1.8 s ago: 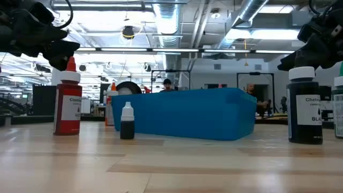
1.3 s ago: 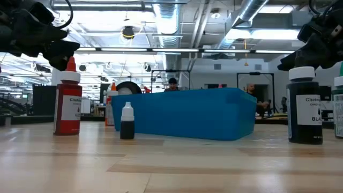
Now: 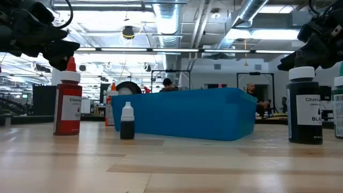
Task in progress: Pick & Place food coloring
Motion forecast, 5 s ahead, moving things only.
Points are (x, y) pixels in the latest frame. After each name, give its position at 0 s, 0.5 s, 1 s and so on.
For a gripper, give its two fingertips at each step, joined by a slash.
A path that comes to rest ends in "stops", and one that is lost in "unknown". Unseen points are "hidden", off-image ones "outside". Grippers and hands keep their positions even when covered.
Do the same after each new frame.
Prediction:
robot's right gripper: (280, 65)/(278, 69) (280, 64)/(278, 69) (277, 51)/(274, 56) (272, 17)/(269, 23) (291, 22)/(289, 26) (331, 24)/(329, 28) outside outside outside outside outside/(342, 84)

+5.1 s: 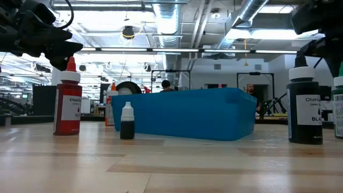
green food coloring bottle: (342, 104) (341, 104) (336, 104) (307, 74) (277, 45) (258, 28) (250, 43) (242, 67) (238, 82) (236, 90) (236, 95)
robot's right gripper: outside/(342, 86) outside/(339, 86) outside/(332, 86) (326, 57)/(315, 62) (284, 19)/(276, 26) (267, 13)/(261, 19) (258, 28)/(253, 33) (245, 51)/(241, 54) (239, 67)/(234, 69) (240, 72)/(235, 75) (237, 88)/(233, 90)

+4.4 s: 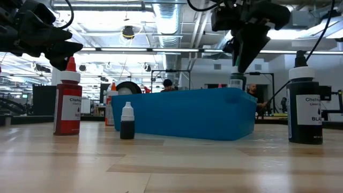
green food coloring bottle: (236, 90) (236, 94) (236, 98) (237, 102) (239, 103) stops
robot's right gripper: (240, 72)/(236, 75) (235, 83)/(231, 85) (239, 89)/(235, 91) (244, 89)/(240, 91) (247, 89)/(242, 91) (259, 91)/(251, 94) (273, 79)/(264, 82) (278, 32)/(270, 40) outside outside (289, 5)/(288, 10)

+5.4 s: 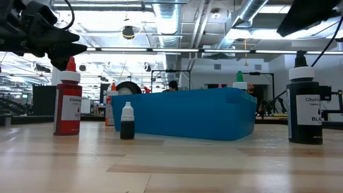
robot's right gripper: (277, 36)/(279, 38) (246, 57)/(247, 59) (230, 62)/(232, 66) (221, 68)/(224, 74) (218, 87)/(221, 90) (224, 90)/(227, 93) (218, 91)/(221, 93) (222, 111)/(226, 111) (217, 107)/(221, 107) (218, 107)/(220, 107) (215, 92)/(218, 93)

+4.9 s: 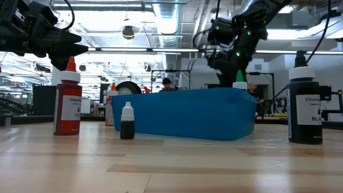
pink food coloring bottle: hidden hidden (214, 14) (214, 4) (211, 13) (211, 47) (213, 93) (214, 99) (216, 104) stops
robot's right gripper: (217, 100)/(219, 100) (208, 47)/(210, 51) (216, 1)/(216, 8) outside/(215, 3) outside/(212, 8) (212, 47)/(211, 54) (214, 87)/(214, 89) (216, 94)/(216, 95) (218, 95)/(218, 96) (219, 90)/(219, 91) (225, 50)/(224, 53)

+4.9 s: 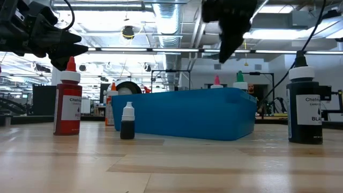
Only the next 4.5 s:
robot's left gripper: (87, 48)/(81, 40) (87, 49)/(81, 40) (90, 50)/(86, 41) (90, 51)/(87, 42) (90, 50)/(87, 41) (90, 48)/(88, 41) (100, 65)/(101, 60) (109, 78)/(110, 77) (108, 87)/(108, 86) (108, 87)/(108, 87)
robot's right gripper: (223, 58)/(223, 61) (232, 30)/(232, 34) (245, 41)/(245, 45) (260, 39)/(260, 44) (275, 25)/(273, 33) (290, 7)/(284, 16) (297, 17)/(290, 25) (297, 19)/(291, 28) stops

